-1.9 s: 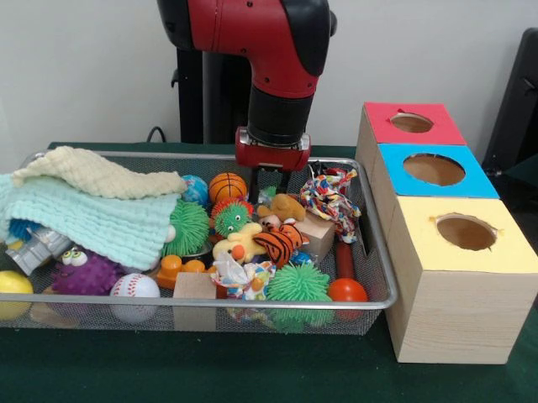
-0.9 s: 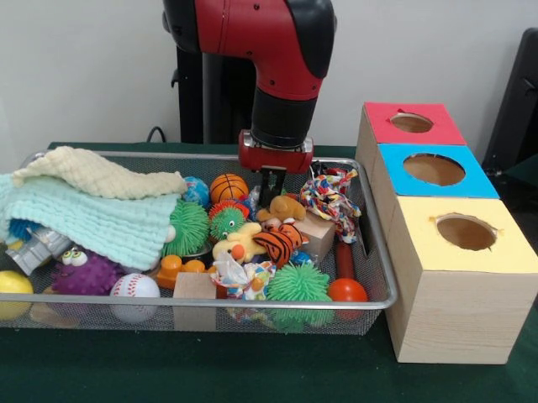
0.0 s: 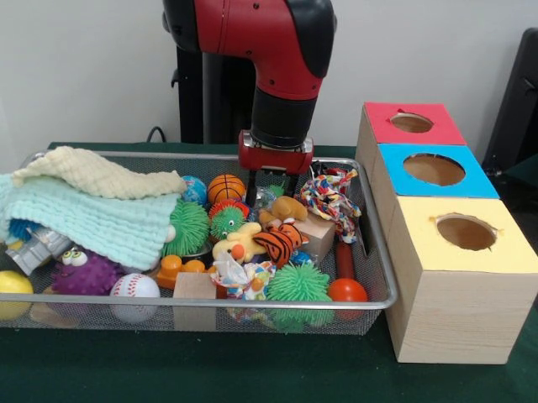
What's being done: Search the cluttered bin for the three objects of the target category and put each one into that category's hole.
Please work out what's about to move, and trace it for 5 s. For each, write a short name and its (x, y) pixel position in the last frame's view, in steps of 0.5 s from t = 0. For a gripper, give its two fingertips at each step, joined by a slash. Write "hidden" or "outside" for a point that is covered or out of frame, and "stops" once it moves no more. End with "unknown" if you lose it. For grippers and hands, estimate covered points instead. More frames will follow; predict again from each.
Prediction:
gripper: (277, 206)/(251, 205) (276, 206)/(250, 204) (274, 206)/(248, 206) (276, 192)/(250, 194) (303, 167)/(279, 172) (313, 165)/(292, 171) (308, 162)/(288, 168) (286, 164)/(263, 170) (267, 167)/(243, 172) (277, 173)/(256, 180) (290, 177)/(269, 185)

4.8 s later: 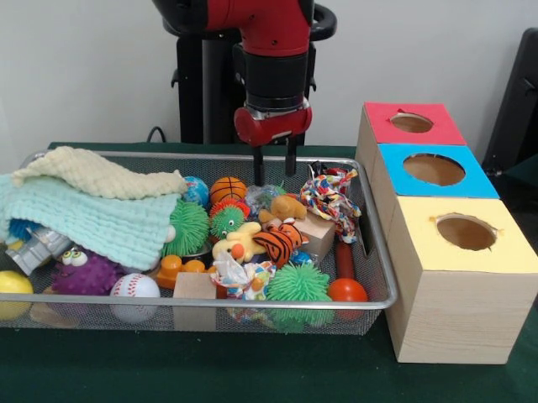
crumpled clear plastic wrapper: (263, 199) (263, 199) (263, 199) (263, 199) (266, 199) (271, 198) (275, 197) (277, 197) (277, 195) (270, 199) (268, 200)
gripper: (286, 176)/(265, 183) (289, 178)/(270, 187) (280, 180)/(260, 189) (263, 179)/(242, 187) (267, 184)/(248, 193) (271, 185)/(254, 195) (276, 185)/(261, 195) (276, 185)/(263, 194) (277, 176)/(264, 185) (273, 162)/(261, 170) (281, 160)/(270, 168)

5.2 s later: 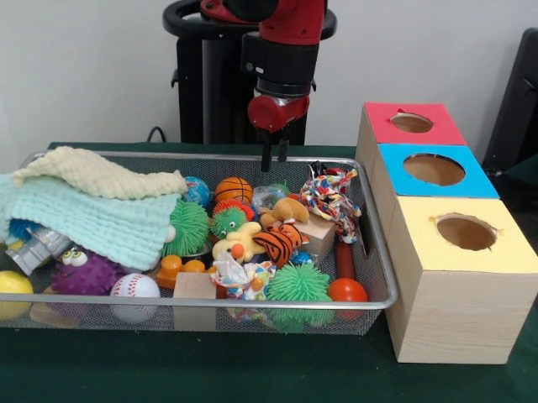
crumpled clear plastic wrapper: (268, 200) (268, 200) (268, 200) (268, 200) (268, 200) (265, 202) (258, 206) (253, 208) (249, 209) stops
gripper: (281, 160)/(270, 168) (277, 161)/(265, 169) (270, 165)/(260, 174) (281, 167)/(276, 177) (282, 167)/(278, 177) (280, 175)/(275, 187) (279, 183)/(274, 195) (279, 184)/(273, 196) (273, 180)/(264, 192) (270, 179)/(261, 191) (268, 179)/(258, 190)

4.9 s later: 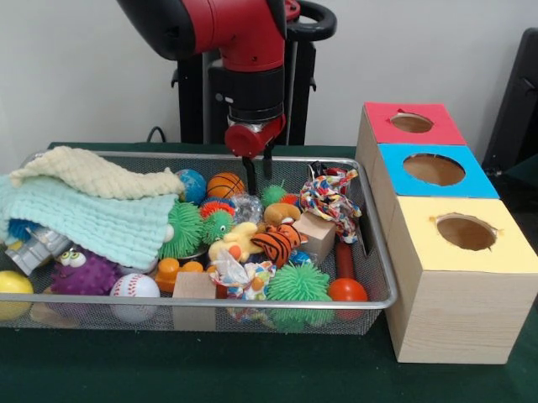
gripper: (268, 179)/(258, 191) (258, 172)/(246, 183) (254, 171)/(242, 181) (261, 173)/(249, 184) (267, 173)/(255, 184) (272, 173)/(262, 184) (268, 175)/(258, 186) (267, 175)/(258, 186) (266, 178)/(256, 189) (264, 188)/(254, 199) (264, 197)/(254, 209)

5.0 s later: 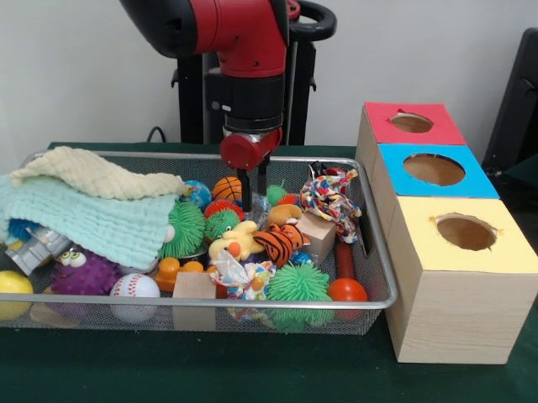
crumpled clear plastic wrapper: (255, 211) (255, 211) (255, 211) (255, 211) (254, 211) (256, 212) (256, 212) (256, 212) (251, 210) (246, 206) (238, 198)
gripper: (263, 197)/(253, 208) (270, 199)/(261, 210) (272, 198)/(263, 210) (270, 200)/(261, 212) (268, 204)/(259, 215) (269, 209)/(268, 211) (270, 209)/(268, 211) (268, 208)/(266, 210) (262, 203)/(260, 205) (255, 196)/(253, 198) (248, 187)/(246, 189)

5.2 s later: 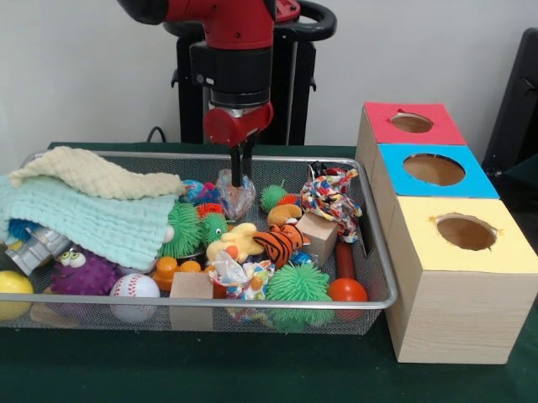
crumpled clear plastic wrapper: (235, 194) (228, 163) (224, 145) (223, 135) (225, 140) (224, 133) (211, 119) (198, 113) (199, 112) (236, 111) (273, 109)
gripper: (246, 181)/(244, 182) (243, 153)/(239, 154) (232, 122)/(228, 123) (231, 121)/(227, 122) (234, 130)/(230, 131) (232, 120)/(227, 121) (213, 104)/(208, 105) (200, 98)/(195, 99) (198, 97)/(193, 97) (244, 95)/(238, 96) (295, 94)/(291, 95)

